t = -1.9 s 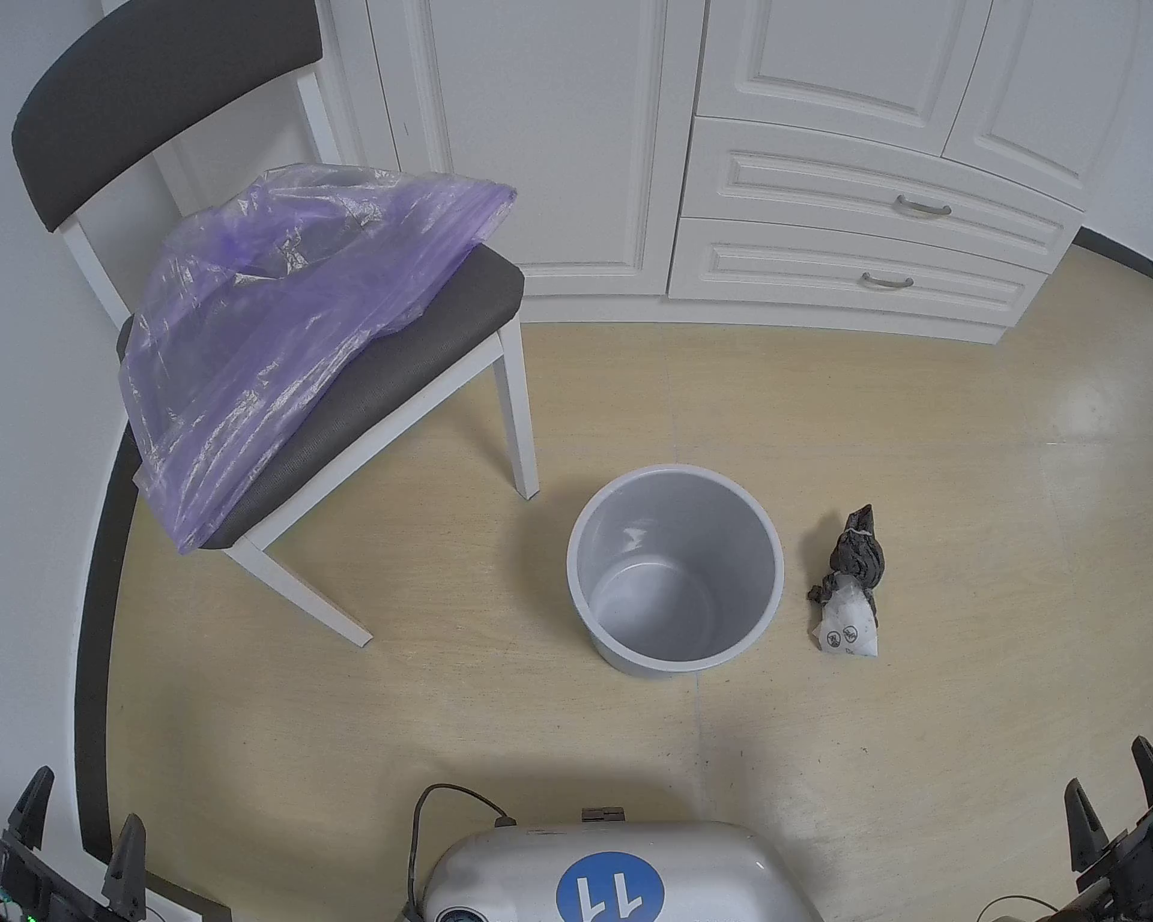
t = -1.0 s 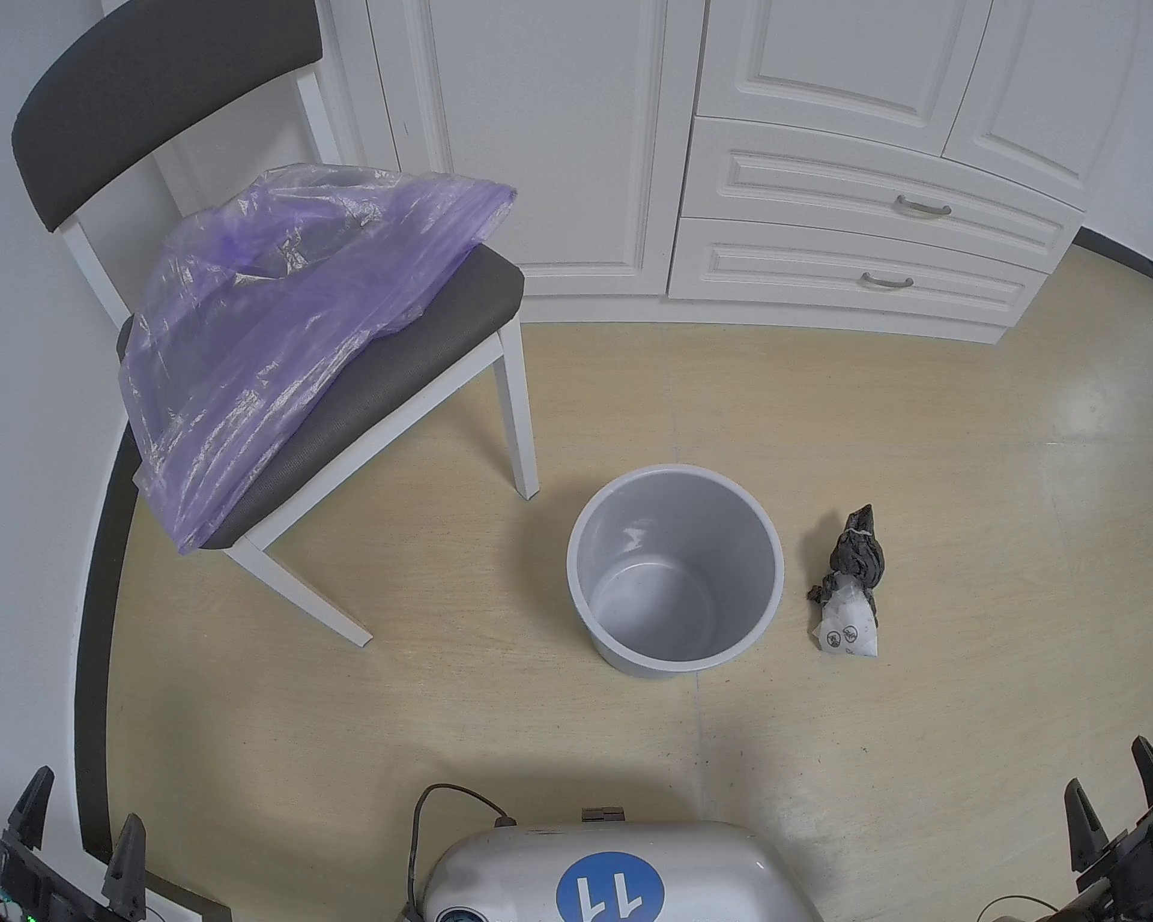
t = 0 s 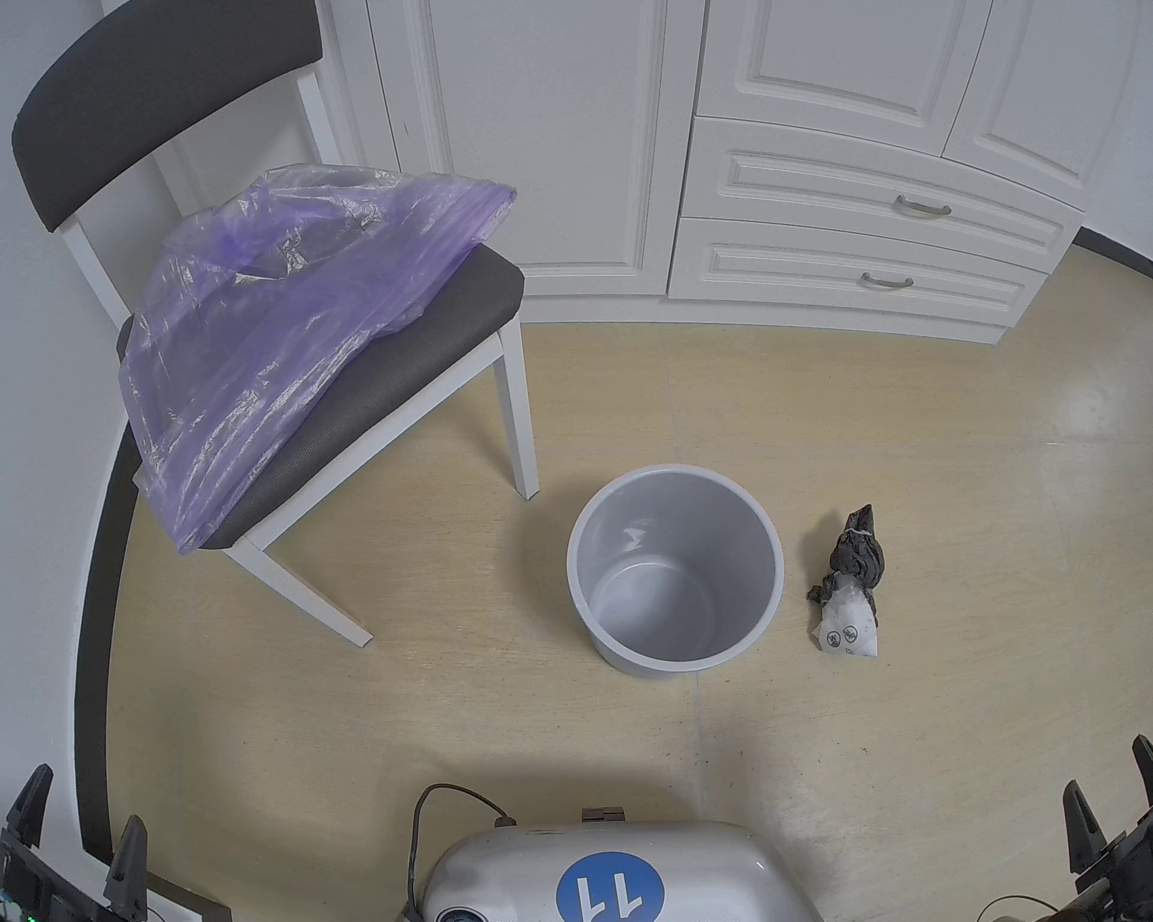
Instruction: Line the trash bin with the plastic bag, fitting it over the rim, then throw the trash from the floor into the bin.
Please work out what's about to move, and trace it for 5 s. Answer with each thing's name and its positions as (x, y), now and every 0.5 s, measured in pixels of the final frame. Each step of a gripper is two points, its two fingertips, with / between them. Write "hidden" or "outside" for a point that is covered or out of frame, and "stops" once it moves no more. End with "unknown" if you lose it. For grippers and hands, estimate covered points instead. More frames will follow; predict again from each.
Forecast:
robot's left gripper: (52, 774)/(140, 822) (48, 775)/(127, 811) (50, 774)/(134, 818) (4, 734)/(68, 773) outside/(69, 757) (41, 653)/(122, 687) (61, 579)/(151, 590) (132, 573)/(236, 595) (114, 517)/(216, 529) (101, 511)/(199, 519) (86, 481)/(182, 468)
robot's right gripper: (1072, 786)/(1136, 743) (1073, 784)/(1136, 743) (1072, 786)/(1136, 742) (1075, 782)/(1137, 741) (1123, 720)/outside (1091, 642)/(1145, 616) (1056, 536)/(1121, 533) (1002, 534)/(1080, 528) (1000, 526)/(1078, 522) (1004, 520)/(1081, 517) (1004, 518)/(1080, 515)

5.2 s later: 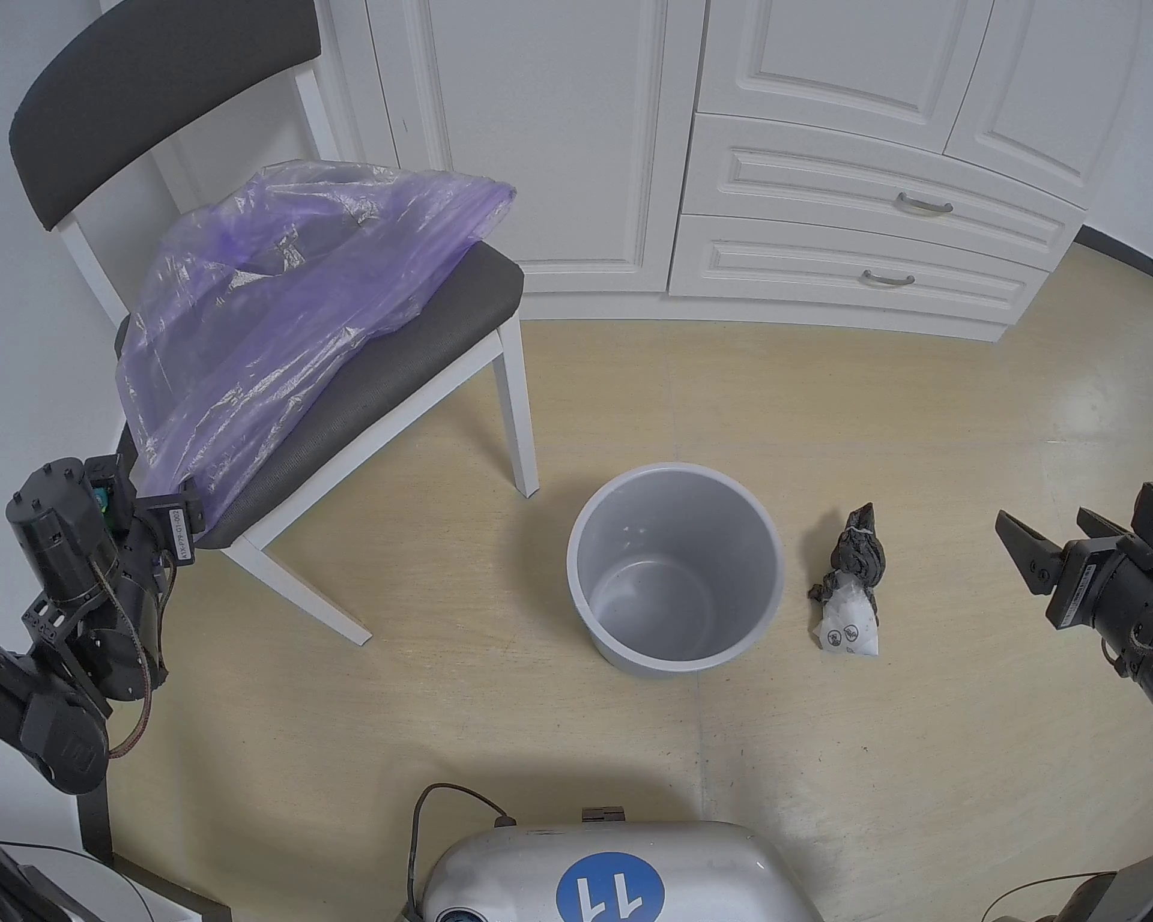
purple plastic bag: (288, 321) (285, 322) (288, 321) (297, 319) (309, 316) (315, 315) (315, 315) (315, 315) (325, 308) (342, 312) (362, 330)
robot's left gripper: (90, 490)/(186, 479) (135, 488)/(143, 488) (150, 484)/(156, 483) (189, 476)/(194, 476) (217, 440)/(224, 441) (227, 423)/(233, 423) (226, 420)/(233, 420) (222, 428)/(228, 427) (254, 402)/(260, 401) (298, 398)/(304, 397) (340, 401)/(347, 400)
robot's right gripper: (1003, 517)/(1080, 515) (1004, 518)/(1080, 515) (1008, 521)/(1084, 517) (1017, 517)/(1092, 512) (1020, 530)/(1096, 514) (1006, 548)/(1084, 525) (993, 566)/(1073, 537) (968, 583)/(1047, 556) (917, 589)/(1001, 567) (885, 616)/(974, 586) (887, 609)/(977, 579)

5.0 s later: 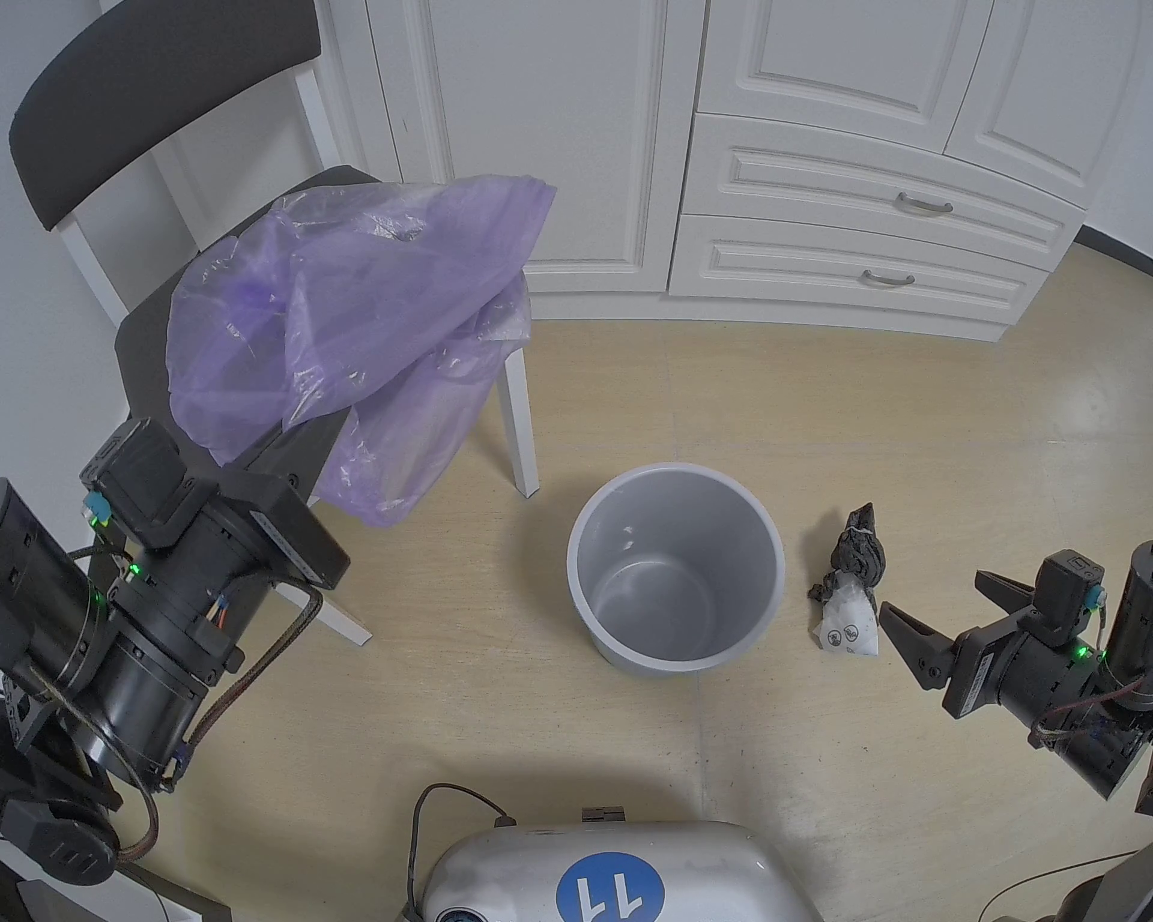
purple plastic bag: (362, 330) (378, 313) (407, 308) (473, 407) (496, 515) (486, 594) (459, 601) (490, 607) (610, 600) (690, 563) (699, 559)
robot's left gripper: (340, 401)/(347, 400) (401, 306)/(408, 306) (477, 306)/(485, 306) (490, 430)/(497, 437) (440, 469)/(445, 479) (365, 423)/(365, 433) (267, 384)/(260, 394) (291, 386)/(286, 395) (456, 443)/(460, 446) (487, 516)/(492, 520) (499, 576)/(505, 579)
robot's right gripper: (887, 609)/(977, 579) (890, 535)/(982, 522) (834, 489)/(924, 505) (824, 461)/(908, 489) (773, 542)/(857, 556) (746, 617)/(829, 619) (739, 646)/(820, 646) (784, 637)/(788, 637) (862, 553)/(866, 554) (911, 456)/(915, 459) (934, 422)/(938, 424)

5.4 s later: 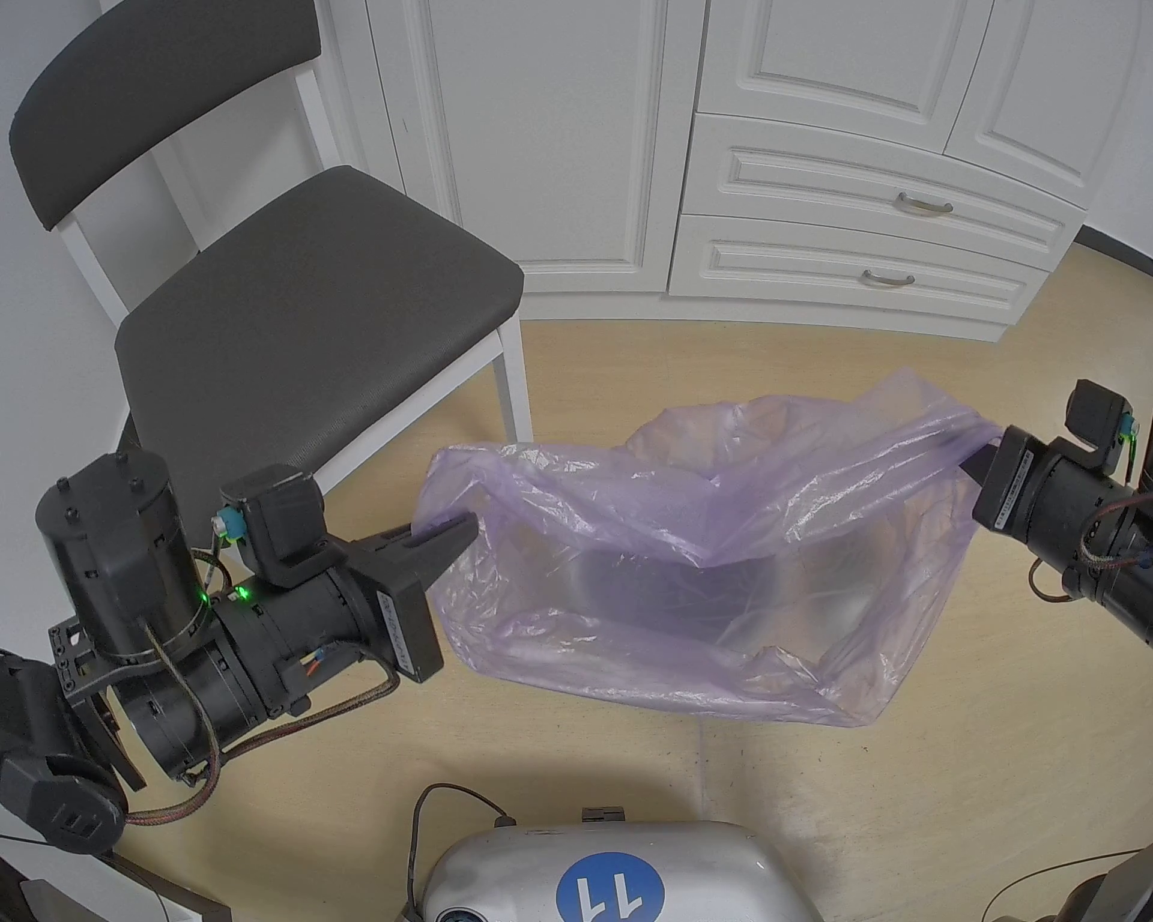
purple plastic bag: (706, 556) (696, 579) (688, 599) (680, 615) (677, 606) (674, 603) (675, 600) (672, 601) (670, 598) (672, 591) (687, 596)
robot's left gripper: (468, 528)/(475, 530) (458, 513)/(465, 515) (441, 524)/(447, 527) (424, 522)/(431, 524) (415, 521)/(421, 523) (412, 520)/(418, 522) (407, 509)/(413, 510) (410, 523)/(416, 525) (404, 519)/(410, 521) (416, 521)/(422, 523) (475, 511)/(481, 514)
robot's right gripper: (940, 439)/(944, 441) (943, 537)/(948, 535) (931, 595)/(936, 592) (925, 603)/(930, 601) (933, 602)/(938, 600) (929, 603)/(934, 601) (933, 603)/(937, 602) (928, 605)/(933, 604) (938, 609)/(943, 607) (938, 586)/(943, 584) (913, 575)/(918, 573)

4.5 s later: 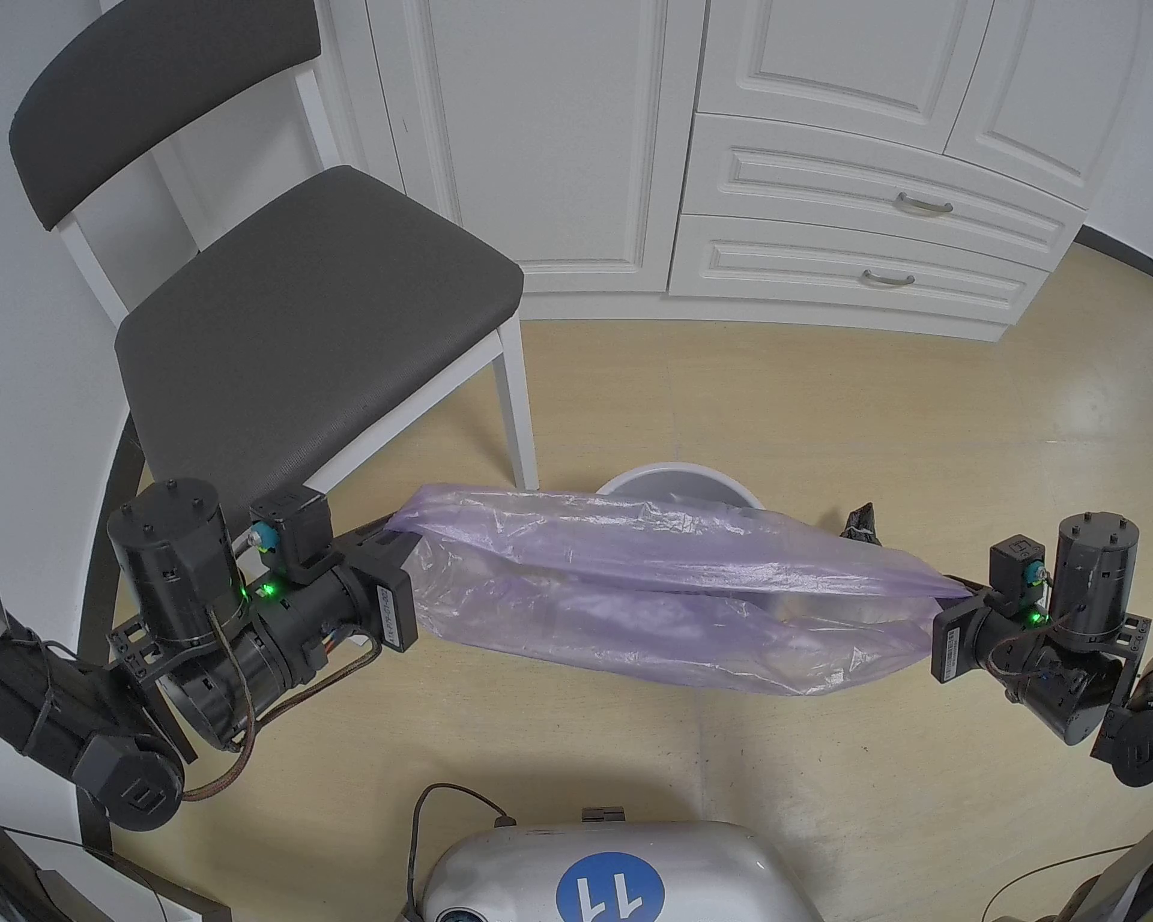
purple plastic bag: (672, 591) (688, 596) (702, 589) (696, 626) (702, 623) (694, 617) (687, 610) (682, 620) (673, 618) (664, 615) (660, 611)
robot's left gripper: (417, 523)/(423, 525) (481, 511)/(488, 515) (569, 525)/(576, 528) (582, 538)/(589, 542) (601, 544)/(608, 548) (615, 548)/(622, 551) (631, 539)/(638, 542) (651, 552)/(657, 554) (623, 529)/(629, 530) (596, 497)/(602, 496) (580, 489)/(585, 489)
robot's right gripper: (938, 585)/(942, 583) (912, 573)/(916, 571) (870, 546)/(874, 544) (844, 607)/(849, 605) (854, 572)/(859, 571) (837, 576)/(842, 574) (807, 566)/(812, 564) (786, 592)/(792, 591) (748, 563)/(753, 563) (741, 566)/(745, 567) (737, 564)/(741, 565)

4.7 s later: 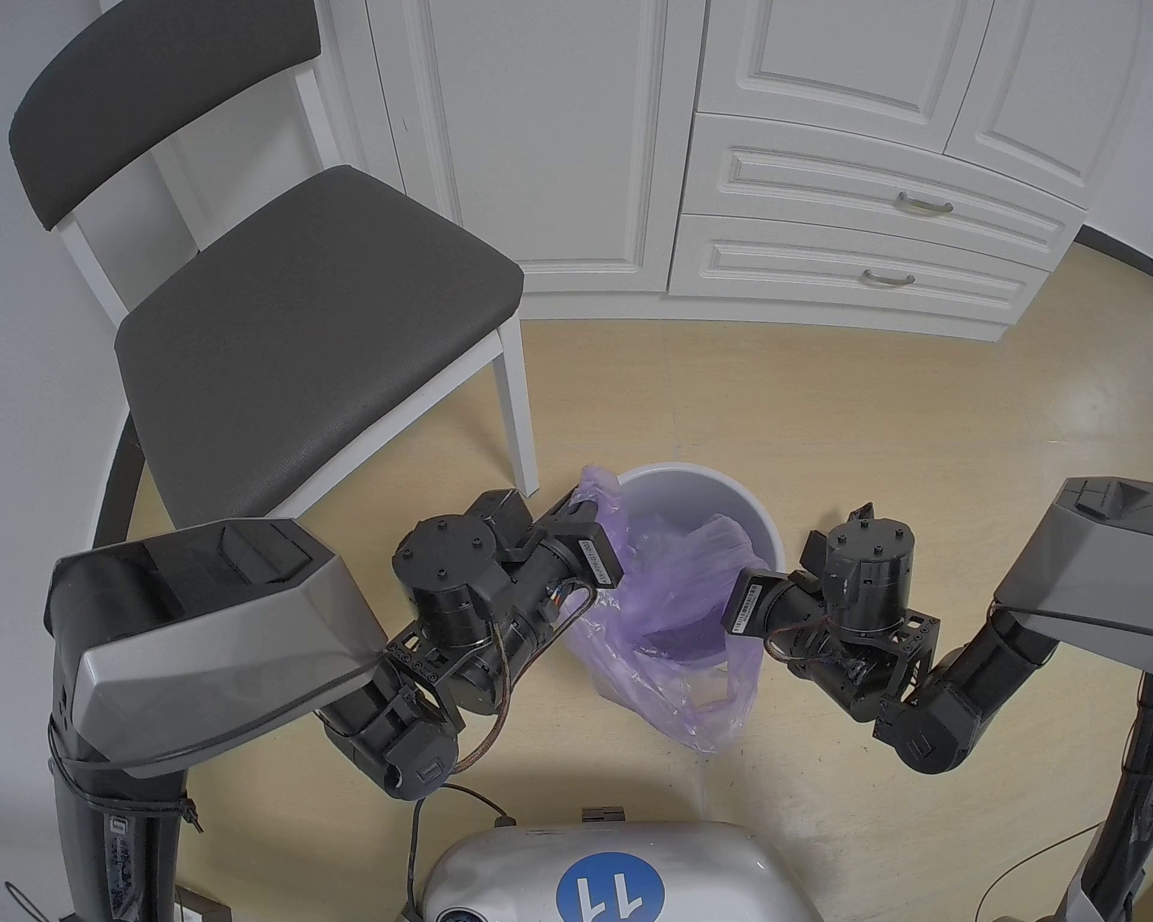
robot's left gripper: (591, 493)/(596, 493) (577, 492)/(581, 492) (566, 488)/(571, 488) (561, 498)/(566, 497) (548, 494)/(552, 493) (542, 478)/(546, 476) (533, 482)/(537, 480) (523, 481)/(528, 479) (509, 493)/(514, 491) (500, 503)/(505, 502) (487, 510)/(492, 509)
robot's right gripper: (737, 568)/(741, 568) (738, 563)/(742, 564) (741, 567)/(745, 568) (741, 566)/(745, 567) (752, 562)/(756, 563) (757, 553)/(761, 554) (772, 552)/(776, 554) (793, 554)/(798, 555) (812, 555)/(817, 555) (823, 566)/(827, 566) (836, 579)/(840, 579)

